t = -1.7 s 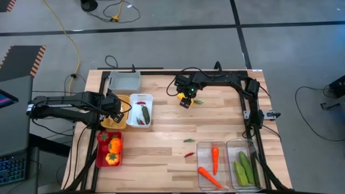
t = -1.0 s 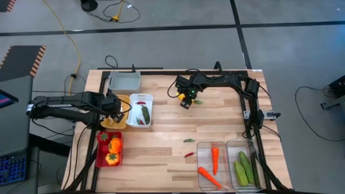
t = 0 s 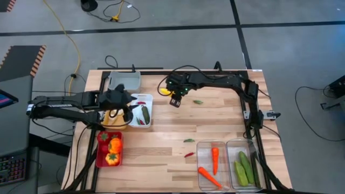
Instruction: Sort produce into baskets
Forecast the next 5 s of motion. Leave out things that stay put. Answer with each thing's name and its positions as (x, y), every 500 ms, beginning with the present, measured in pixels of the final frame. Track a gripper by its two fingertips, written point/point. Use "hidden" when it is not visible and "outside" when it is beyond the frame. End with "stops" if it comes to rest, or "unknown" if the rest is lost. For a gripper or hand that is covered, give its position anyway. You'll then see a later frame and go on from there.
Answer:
large yellow corn cob: (169, 93) (165, 98) (161, 102) (160, 102) (159, 101) (150, 93) (141, 84) (134, 79) hidden hidden (126, 84)
robot's left gripper: (137, 99)/(139, 105) (149, 96)/(150, 106) (154, 96)/(154, 105) (154, 97)/(154, 102) (154, 97)/(154, 102) (150, 93)/(151, 98) (137, 82)/(139, 86) (123, 75)/(126, 79) (120, 79)/(123, 83) stops
robot's right gripper: (174, 98)/(176, 93) (165, 102)/(166, 97) (160, 106)/(160, 100) (158, 105)/(159, 99) (157, 106)/(158, 98) (162, 103)/(162, 94) (171, 89)/(173, 81) (176, 84)/(179, 76) (176, 79)/(180, 72) (179, 86)/(183, 79) (191, 99)/(194, 93)

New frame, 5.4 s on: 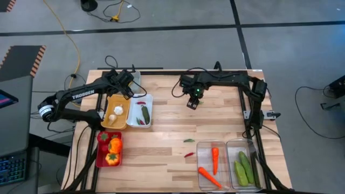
small green chili pepper: (198, 102) hidden hidden hidden hidden hidden (143, 107) (139, 108) (134, 107) stops
robot's right gripper: (194, 103)/(197, 97) (200, 103)/(202, 98) (198, 105)/(200, 101) (197, 103)/(198, 101) (169, 96)/(170, 94) (144, 101)/(145, 98) (143, 109)/(143, 106) (143, 111)/(145, 104) (169, 113)/(170, 105) (186, 133)/(186, 125) (188, 144)/(188, 136)

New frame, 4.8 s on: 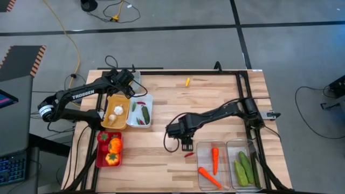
small green chili pepper: hidden hidden hidden hidden hidden (143, 113) (142, 121) stops
robot's right gripper: (187, 142)/(187, 133) (189, 144)/(189, 137) (190, 142)/(190, 138) (185, 139)/(185, 137) (148, 124)/(148, 122) (143, 114)/(144, 110) (150, 120)/(151, 112) (180, 143)/(179, 134) (186, 156)/(185, 147) (187, 158)/(187, 150) (183, 159)/(183, 150)

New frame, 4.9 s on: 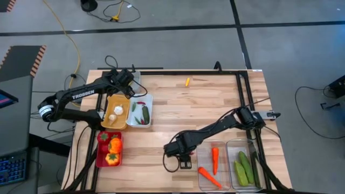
small red chili pepper: (189, 155) (189, 155) hidden hidden hidden hidden hidden (144, 111) (149, 116) stops
robot's left gripper: (123, 79)/(128, 85) (123, 79)/(128, 85) (123, 79)/(128, 85) (123, 79)/(128, 85) (123, 79)/(128, 86) (123, 79)/(128, 85) (123, 79)/(128, 85) (124, 76)/(129, 82) (125, 70)/(131, 76) (129, 72)/(134, 78) (131, 71)/(137, 77)
robot's right gripper: (185, 159)/(184, 150) (186, 159)/(186, 151) (190, 157)/(189, 149) (189, 157)/(189, 150) (189, 155)/(189, 152) (182, 153)/(182, 150) (148, 130)/(147, 128) (141, 110)/(141, 107) (144, 103)/(145, 96) (170, 73)/(174, 69) (186, 71)/(192, 70)

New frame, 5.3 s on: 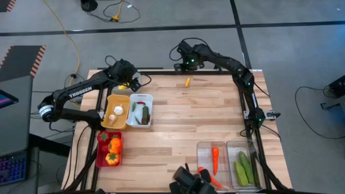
clear plastic container: (213, 166) (213, 166) (213, 166) (213, 166) (213, 166) (213, 166) (212, 163) (212, 157) (212, 155) stops
orange carrot: (215, 160) (215, 160) (215, 160) (215, 160) (215, 160) (215, 160) (215, 157) (214, 152) stops
orange carrot: (209, 177) (209, 177) (209, 177) (209, 177) (209, 177) (209, 176) (209, 174) (208, 168) (208, 166) stops
robot's right gripper: (183, 73)/(189, 72) (183, 77)/(189, 77) (183, 80)/(188, 80) (183, 87)/(188, 86) (183, 97)/(189, 96) (182, 98)/(187, 97) (185, 91)/(190, 91) (186, 86)/(190, 86) (185, 83)/(190, 84) (186, 86)/(190, 87) (182, 86)/(184, 86)

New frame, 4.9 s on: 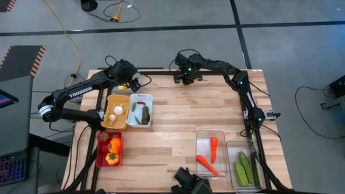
small yellow baby corn: (186, 81) (174, 88) (161, 95) (151, 100) (151, 99) (150, 98) (143, 92) (135, 86) (129, 81) stops
robot's left gripper: (132, 72)/(137, 78) (141, 78)/(144, 85) (149, 88)/(149, 96) (151, 93)/(150, 100) (150, 97)/(150, 98) (149, 95)/(149, 97) (139, 85)/(139, 86) (126, 78)/(127, 79) (123, 76)/(126, 79) (123, 75)/(126, 80) (133, 76)/(136, 81)
robot's right gripper: (185, 86)/(187, 85) (170, 90)/(171, 90) (157, 97)/(157, 96) (153, 103)/(153, 101) (153, 101)/(153, 100) (152, 102)/(152, 98) (159, 90)/(160, 86) (168, 85)/(169, 80) (166, 98)/(168, 93) (171, 103)/(172, 98) (194, 93)/(197, 88)

